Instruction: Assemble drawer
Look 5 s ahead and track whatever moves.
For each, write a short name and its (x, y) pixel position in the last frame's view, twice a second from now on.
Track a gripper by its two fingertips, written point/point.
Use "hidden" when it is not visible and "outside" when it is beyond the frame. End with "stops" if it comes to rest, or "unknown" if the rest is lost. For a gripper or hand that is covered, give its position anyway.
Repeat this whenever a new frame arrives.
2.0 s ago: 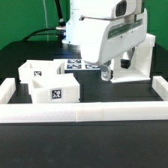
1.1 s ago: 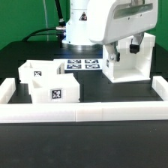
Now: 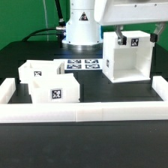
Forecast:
white drawer housing: (128, 56) (128, 56) (128, 56) (128, 56) (128, 56) (128, 56) (127, 56) (125, 57) (122, 60) (120, 64) (123, 68)
gripper: (125, 44)/(151, 42) (128, 25)/(153, 24) (131, 25)/(155, 24) (138, 33)/(159, 32) (137, 36)/(158, 35) (137, 40)/(155, 38) (145, 41)/(146, 41) (143, 40)/(144, 40) (140, 42)/(141, 42) (138, 46)/(139, 45) (145, 51)/(146, 50)

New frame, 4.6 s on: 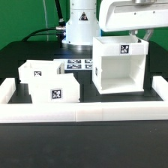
white drawer housing: (120, 64) (124, 69) (127, 74) (127, 74) (126, 73) (125, 72) (130, 71) (132, 71) (137, 72) (141, 73) (143, 75)
gripper: (139, 46)/(140, 46) (147, 52)/(148, 51) (151, 57)/(152, 57) (152, 58)/(154, 58) (154, 57)/(156, 57) (148, 57)/(150, 57) (150, 56)/(152, 56) (142, 57)/(143, 57) (143, 56)/(144, 56) (149, 62)/(149, 62) (152, 66)/(153, 66)

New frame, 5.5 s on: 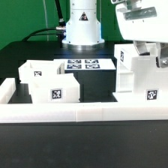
gripper: (148, 63)/(159, 66) (133, 45)/(156, 44) (118, 32)/(144, 27) (113, 32)/(142, 28) (92, 37)/(125, 33) (89, 37)/(122, 34) (72, 47)/(101, 44) (69, 51)/(97, 48) (56, 63)/(83, 60) (55, 77)/(81, 74) (56, 87)/(82, 84)

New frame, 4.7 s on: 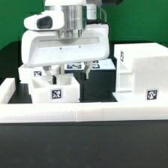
white drawer with knob: (54, 89) (54, 89) (54, 89) (54, 85) (54, 82) (57, 79) (63, 78) (74, 80) (83, 84) (88, 88) (90, 89)
gripper: (55, 82)/(80, 79) (58, 90)/(83, 86) (60, 91)/(76, 88) (68, 87)/(70, 87) (69, 84)/(70, 84) (71, 76)/(72, 76) (69, 76)/(70, 76) (72, 77)/(72, 77) (72, 79)/(72, 79) (78, 84)/(78, 84) (79, 85)/(79, 85)

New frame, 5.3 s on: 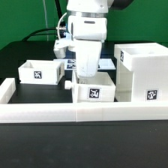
white drawer with knob: (92, 89) (91, 90) (86, 90) (77, 89) (92, 91) (96, 92) (99, 93) (101, 94) (101, 94) (103, 94) (105, 94)
gripper: (82, 85)/(82, 84) (83, 85)/(83, 84) (80, 85)/(80, 84) (68, 84)/(68, 83) (81, 87)/(81, 86) (85, 87)/(85, 87) (88, 88)/(88, 87) (90, 90)/(90, 89) (94, 90)/(94, 89) (93, 90)/(93, 89) (95, 90)/(95, 89)

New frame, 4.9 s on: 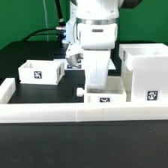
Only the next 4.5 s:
white drawer with knob: (104, 94) (107, 93) (109, 93) stops

